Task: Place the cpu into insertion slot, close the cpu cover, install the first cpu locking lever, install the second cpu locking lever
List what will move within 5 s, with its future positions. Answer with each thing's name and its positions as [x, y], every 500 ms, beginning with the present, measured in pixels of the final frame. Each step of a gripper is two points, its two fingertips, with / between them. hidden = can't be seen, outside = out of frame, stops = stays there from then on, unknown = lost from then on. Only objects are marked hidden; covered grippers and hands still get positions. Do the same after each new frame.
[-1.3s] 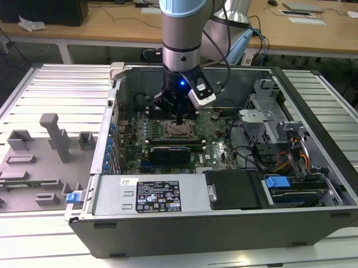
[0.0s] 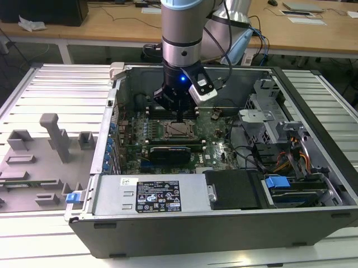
gripper: [180, 122]/[180, 122] [180, 123]/[180, 123] [181, 129]/[181, 129] [180, 130]/[180, 130] [179, 132]/[179, 132] [178, 133]/[178, 133] [176, 134]/[175, 134] [175, 135]/[175, 135] [173, 135]/[173, 135] [171, 136]/[171, 136] [169, 137]/[169, 137]

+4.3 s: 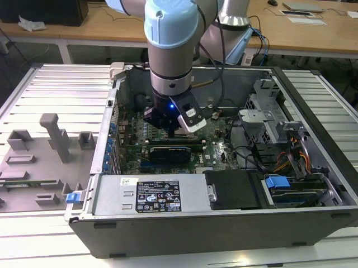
gripper: [172, 135]/[172, 135] [171, 136]/[170, 136] [168, 138]/[168, 138] [166, 138]/[166, 138] [164, 138]/[164, 138] stops

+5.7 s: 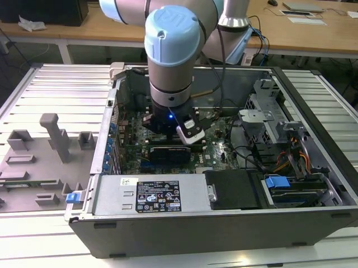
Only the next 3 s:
gripper: [169, 139]/[169, 139] [174, 138]/[174, 138] [176, 135]/[176, 135] [178, 132]/[178, 132] [178, 127]/[178, 127] stops

